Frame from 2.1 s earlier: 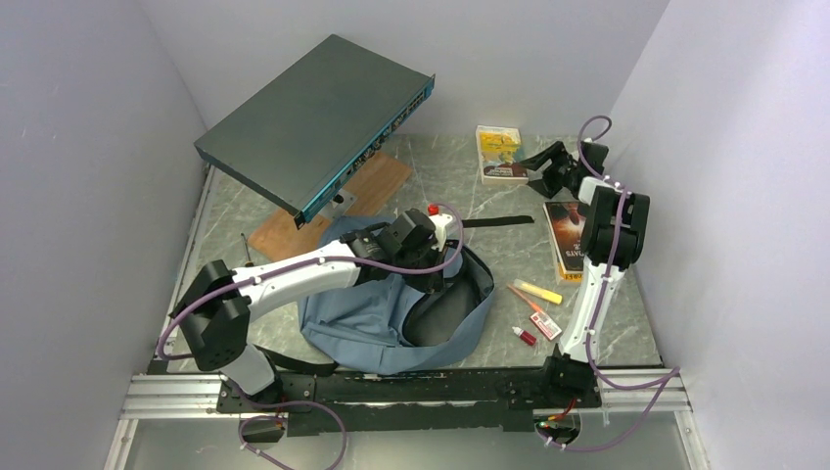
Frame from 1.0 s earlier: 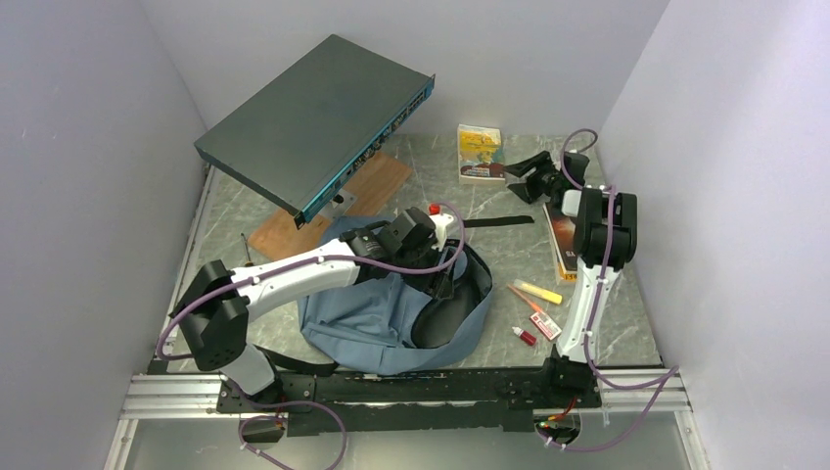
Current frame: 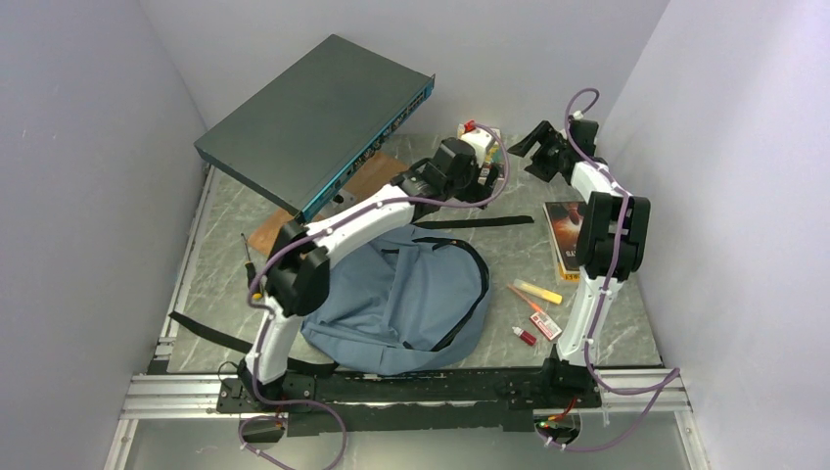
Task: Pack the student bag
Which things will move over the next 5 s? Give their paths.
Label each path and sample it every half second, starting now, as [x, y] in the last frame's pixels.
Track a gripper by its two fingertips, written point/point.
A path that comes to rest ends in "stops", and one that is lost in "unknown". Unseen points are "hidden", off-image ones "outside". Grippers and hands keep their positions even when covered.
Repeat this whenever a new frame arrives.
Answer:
yellow illustrated book with maroon band: [481, 153] [481, 153] [481, 153] [482, 154] [484, 154] [486, 156] [489, 163] [493, 189] [494, 208] stops
robot's left gripper: [456, 175]/[488, 192] [445, 169]/[475, 175] [455, 179]/[478, 171] [455, 181]/[471, 169] [464, 173]/[466, 171] [469, 175]/[469, 174] [469, 185]/[469, 184] [472, 224]/[472, 224] [492, 245]/[494, 245] [463, 231]/[484, 237] [454, 211]/[472, 214]
robot's right gripper: [509, 151]/[525, 168] [504, 160]/[518, 178] [502, 163]/[516, 180] [502, 168]/[515, 184] [501, 170]/[515, 186] [507, 163]/[522, 179] [502, 176]/[512, 184] [508, 221]/[515, 229] [507, 220]/[511, 232] [510, 225]/[520, 239] [509, 226]/[519, 240]

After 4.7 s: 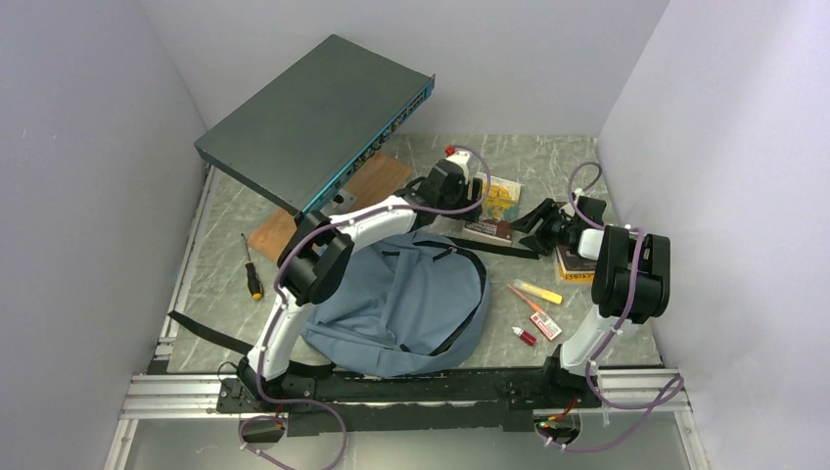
yellow illustrated book with maroon band: [493, 209] [491, 209] [492, 211] [497, 217] [510, 226] [526, 236] [527, 236] [529, 217] [511, 188] [452, 201] [424, 257]
robot's left gripper: [456, 207]/[480, 212] [464, 221]/[473, 221] [463, 219]/[468, 218] [468, 224]/[472, 223] [485, 233]/[488, 232] [498, 248]/[501, 247] [500, 253]/[503, 252] [482, 259]/[501, 256] [464, 222]/[490, 228] [397, 194]/[423, 212] [376, 192]/[402, 214]
robot's right gripper: [510, 226]/[520, 240] [502, 225]/[512, 238] [500, 215]/[504, 233] [499, 228]/[510, 245] [512, 229]/[526, 246] [521, 250]/[536, 271] [524, 251]/[532, 266] [531, 236]/[536, 241] [526, 198]/[531, 202] [476, 226]/[480, 226] [463, 276]/[463, 273]

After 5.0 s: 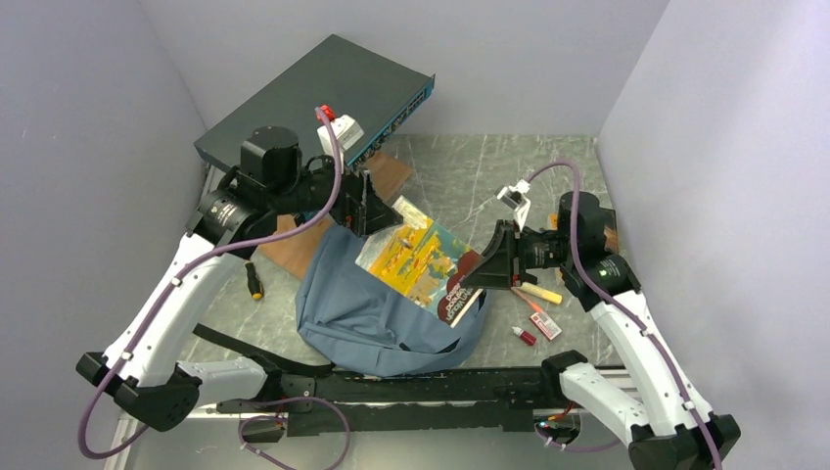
yellow illustrated book with maroon band: [421, 262] [406, 286] [401, 275] [398, 254] [416, 228] [415, 227] [435, 220] [491, 213] [551, 239] [538, 252] [534, 253]
robot's left gripper: [378, 196]/[401, 217] [384, 224]/[392, 245] [388, 250]/[388, 255] [380, 234]/[382, 238] [390, 209]/[391, 211] [389, 207]/[390, 209] [386, 207]/[389, 210] [374, 194]/[399, 212] [447, 264]/[471, 274] [460, 285]/[480, 288] [470, 286]/[482, 287]
robot's right gripper: [460, 282]/[460, 278] [449, 295]/[447, 291] [444, 289]/[442, 285] [433, 276]/[430, 260] [432, 253]/[426, 239] [432, 245]/[426, 242] [428, 243]/[425, 243] [505, 222]/[511, 222] [551, 246]/[560, 248] [537, 260]/[545, 261] [539, 260]/[547, 262]

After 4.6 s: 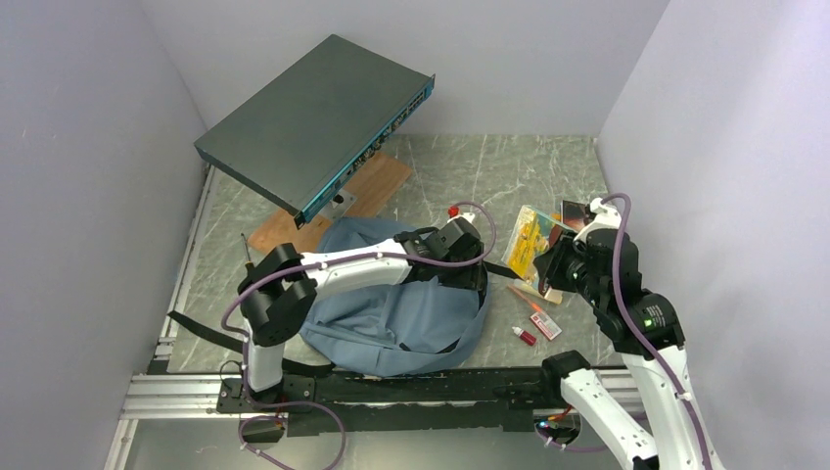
yellow illustrated book with maroon band: [537, 252] [533, 254] [523, 257] [495, 277] [477, 295] [466, 298] [460, 287] [460, 286] [459, 285] [457, 286] [448, 295]
robot's left gripper: [464, 284]/[482, 287] [473, 288]/[478, 289] [463, 265]/[463, 265] [451, 260]/[451, 260] [447, 258]/[447, 258] [449, 256]/[452, 259] [439, 265]/[465, 283] [421, 276]/[442, 291] [421, 275]/[440, 291] [423, 277]/[423, 277] [405, 259]/[405, 259]
robot's right gripper: [538, 260]/[546, 261] [539, 260]/[547, 262] [520, 266]/[528, 266] [490, 284]/[496, 285] [484, 305]/[489, 307] [469, 302]/[473, 304] [464, 292]/[467, 295] [463, 291]/[467, 294] [463, 289]/[466, 291] [463, 289]/[466, 292] [452, 304]/[456, 307]

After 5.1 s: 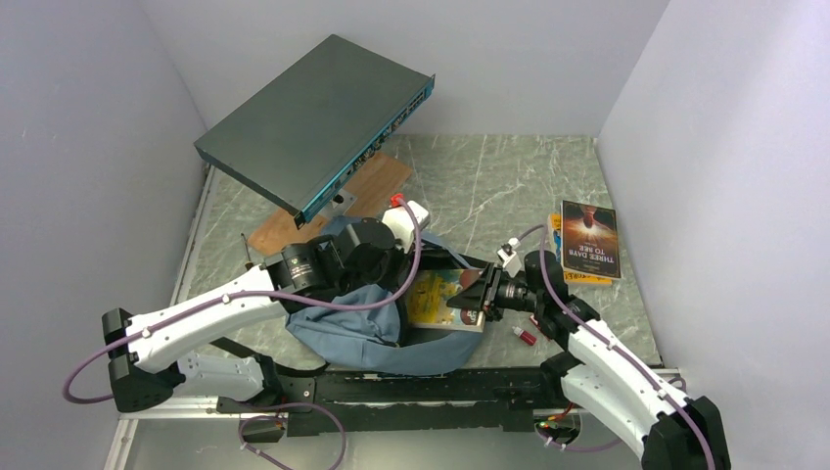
yellow illustrated book with maroon band: [444, 299] [435, 281] [413, 280] [401, 287] hidden hidden hidden hidden hidden hidden hidden
robot's left gripper: [407, 262]/[407, 262] [416, 255]/[416, 255] [419, 257]/[419, 257] [420, 264]/[420, 264] [419, 267]/[419, 267] [415, 269]/[415, 269] [413, 271]/[413, 271] [415, 270]/[415, 270] [426, 284]/[426, 284] [436, 296]/[436, 296] [438, 298]/[438, 298]
robot's right gripper: [449, 302]/[451, 306] [437, 283]/[439, 288] [417, 277]/[419, 282] [403, 281]/[420, 294] [418, 296]/[421, 298] [403, 288]/[419, 294] [395, 278]/[399, 281] [431, 278]/[454, 282] [531, 250]/[559, 274] [615, 259]/[623, 292] [613, 259]/[616, 281]

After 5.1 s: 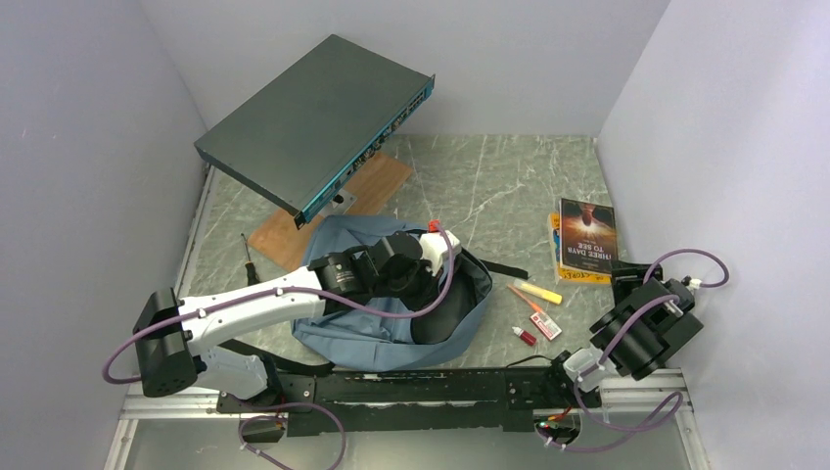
dark book titled Three Days to See: [589, 236] [586, 232] [586, 232] [586, 231] [585, 228] [572, 211] [529, 205] [487, 257] [468, 290] [464, 300] [473, 296]
robot's left gripper: [439, 297]/[439, 297] [439, 298]/[439, 298] [439, 298]/[439, 298] [439, 297]/[439, 297] [438, 295]/[438, 295] [435, 292]/[435, 292] [423, 278]/[423, 278] [412, 268]/[412, 268] [401, 264]/[401, 264] [394, 257]/[394, 257] [394, 251]/[394, 251]
robot's right gripper: [613, 260]/[614, 276] [611, 264]/[611, 267] [600, 258]/[601, 258] [610, 254]/[616, 279] [606, 252]/[607, 262] [608, 224]/[608, 225] [547, 189]/[548, 189] [524, 242]/[525, 242] [504, 273]/[505, 273] [507, 266]/[508, 267] [502, 274]/[502, 274]

